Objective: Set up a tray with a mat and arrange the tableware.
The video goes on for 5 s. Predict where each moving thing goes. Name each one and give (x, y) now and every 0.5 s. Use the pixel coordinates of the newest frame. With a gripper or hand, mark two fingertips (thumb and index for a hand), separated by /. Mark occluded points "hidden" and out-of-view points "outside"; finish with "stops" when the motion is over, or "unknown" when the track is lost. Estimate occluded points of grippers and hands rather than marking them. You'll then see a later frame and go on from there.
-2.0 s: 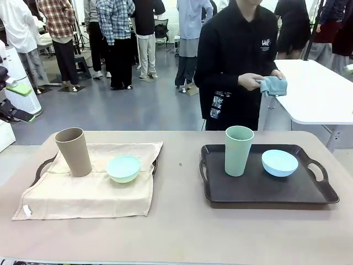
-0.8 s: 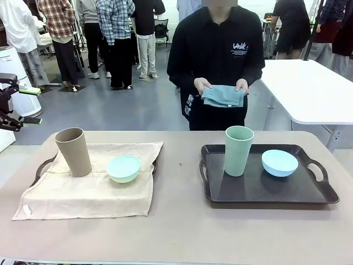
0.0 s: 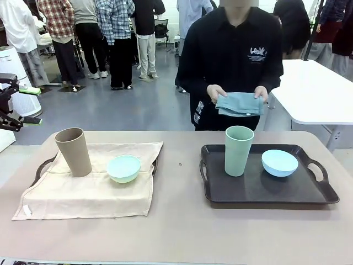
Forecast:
teal cloth mat: (240, 104) (245, 107) (242, 106) (236, 105) (233, 103) (227, 95) (229, 97) (226, 97) (228, 99) (232, 100) (235, 102)
hand on the left: (226, 96)/(219, 101) (232, 98)/(223, 103) (228, 96)/(219, 102) (222, 95)/(213, 100) (222, 88)/(215, 95) (230, 75)/(228, 81) (235, 75)/(232, 81) (233, 78)/(229, 84) (232, 77)/(229, 84) (232, 75)/(230, 83) (232, 73)/(230, 82)
hand on the right: (256, 97)/(262, 102) (263, 100)/(270, 104) (259, 99)/(266, 104) (254, 98)/(260, 103) (246, 100)/(253, 106) (245, 95)/(251, 112) (236, 78)/(239, 86) (235, 79)/(238, 83) (235, 79)/(238, 84) (234, 77)/(237, 82) (232, 76)/(236, 81)
robot's left gripper: (39, 94)/(41, 122) (39, 94)/(41, 122) (39, 94)/(41, 122) (39, 94)/(41, 122) (39, 95)/(41, 122) (64, 77)/(54, 91) (110, 99)/(96, 89) (108, 95)/(95, 87) (169, 101)/(159, 88) (187, 101)/(178, 89) (203, 114)/(200, 98)
robot's right gripper: outside outside outside outside outside outside outside outside (337, 123)/(304, 114) (322, 129)/(292, 123) (313, 138)/(285, 133)

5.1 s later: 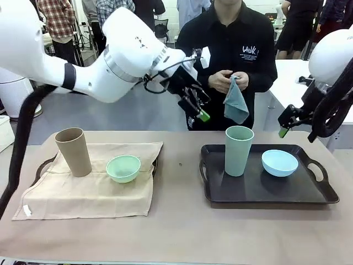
teal cloth mat: (236, 103) (235, 99) (234, 99) (232, 97) (233, 95) (230, 92) (222, 97) (228, 99) (236, 98) (235, 104) (223, 105)
hand on the left: (232, 72)/(231, 82) (229, 73)/(225, 90) (225, 77)/(224, 86) (218, 80)/(219, 85) (205, 77)/(208, 82) (209, 63)/(209, 69) (227, 56)/(226, 62) (231, 65)/(229, 70) (227, 74)/(227, 79) (228, 73)/(227, 77) (223, 72)/(221, 78)
hand on the right: (232, 76)/(236, 81) (226, 77)/(224, 82) (230, 77)/(231, 81) (246, 76)/(246, 80) (268, 74)/(266, 79) (270, 75)/(268, 79) (245, 74)/(245, 79) (236, 67)/(234, 72) (244, 66)/(243, 71) (247, 82)/(250, 89) (230, 72)/(232, 78)
robot's left gripper: (207, 118)/(207, 101) (206, 130)/(213, 111) (204, 137)/(209, 120) (218, 143)/(221, 128) (224, 149)/(227, 134) (223, 149)/(225, 134) (231, 155)/(232, 140) (236, 162)/(238, 148) (243, 160)/(244, 153) (245, 158)/(245, 156) (243, 158)/(244, 151)
robot's right gripper: (310, 141)/(283, 136) (310, 144)/(283, 140) (308, 148)/(281, 144) (304, 153)/(278, 150) (304, 153)/(278, 150) (303, 158)/(278, 156) (304, 162)/(278, 159) (306, 166)/(280, 164) (306, 164)/(287, 162) (299, 163)/(295, 163) (298, 162)/(297, 162)

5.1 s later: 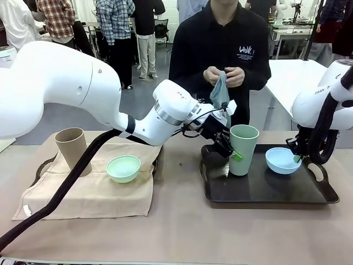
tall green cup: (243, 150) (240, 126) (237, 113) (236, 113) (238, 112) (238, 112) (238, 112) (238, 112) (238, 112) (238, 112) (236, 115)
light blue bowl: (283, 161) (297, 139) (307, 124) (311, 122) (311, 122) (311, 122) (311, 122) (311, 122) (311, 122) (311, 122) (310, 126)
teal cloth mat: (221, 105) (219, 106) (224, 105) (236, 99) (247, 108) (257, 144) (266, 172) (268, 186) stops
hand on the left: (221, 72)/(220, 78) (219, 71)/(218, 76) (214, 76)/(214, 80) (202, 72)/(205, 77) (197, 81)/(198, 86) (204, 139)/(202, 146) (209, 173)/(208, 185) (206, 163)/(199, 179) (203, 143)/(198, 150) (208, 137)/(203, 142) (219, 123)/(220, 128)
hand on the right: (225, 69)/(227, 75) (225, 70)/(224, 78) (238, 70)/(235, 78) (273, 62)/(268, 69) (304, 74)/(302, 82) (324, 128)/(328, 137) (339, 172)/(343, 181) (320, 160)/(328, 170) (293, 140)/(299, 146) (282, 134)/(284, 138) (249, 119)/(246, 127)
robot's left gripper: (241, 159)/(242, 148) (240, 142)/(241, 128) (232, 122)/(234, 104) (233, 128)/(234, 111) stops
robot's right gripper: (298, 162)/(297, 162) (299, 146)/(298, 146) (329, 122)/(328, 122) stops

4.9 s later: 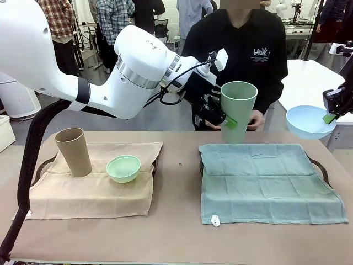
tall green cup: (238, 112) (231, 128) (232, 135) (235, 142) (237, 146) (236, 147) (235, 148) stops
light blue bowl: (311, 122) (306, 144) (302, 159) (295, 162) (290, 166) stops
hand on the left: (218, 124)/(219, 129) (223, 118)/(226, 125) (227, 112)/(229, 119) (226, 114)/(224, 120) (222, 113)/(218, 122) outside outside outside outside (189, 129)/(186, 135) (189, 129)/(185, 136)
hand on the right: (249, 120)/(247, 127) (247, 118)/(243, 126) (243, 115)/(242, 124) (227, 113)/(226, 120) (223, 114)/(221, 121) (229, 119)/(227, 126) (237, 124)/(237, 131) (245, 129)/(246, 136) stops
robot's left gripper: (235, 126)/(236, 109) (230, 140)/(229, 125) (231, 147)/(230, 133) (234, 152)/(233, 137) (235, 156)/(235, 142) (233, 162)/(235, 146) (233, 162)/(235, 145) (227, 162)/(227, 147) (209, 157)/(205, 145) (179, 142)/(165, 128) (159, 124)/(137, 111)
robot's right gripper: (329, 122)/(328, 122) (323, 142)/(322, 142) (316, 162)/(315, 162) (312, 160)/(311, 160) (303, 165)/(302, 166) (304, 165)/(298, 165) (312, 163)/(295, 164) (326, 155)/(306, 157) (342, 148)/(314, 149) (352, 144)/(321, 146) outside/(328, 137)

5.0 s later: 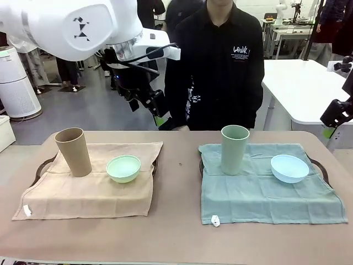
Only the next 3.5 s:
robot's left gripper: (159, 124)/(137, 111) (166, 129)/(145, 116) (166, 127)/(145, 114) (112, 101)/(87, 99) (88, 86)/(64, 91) (48, 68)/(46, 92) (34, 56)/(38, 87) (7, 75)/(13, 107)
robot's right gripper: outside/(328, 137) outside/(327, 137) outside/(327, 137) outside outside/(351, 119) outside outside outside

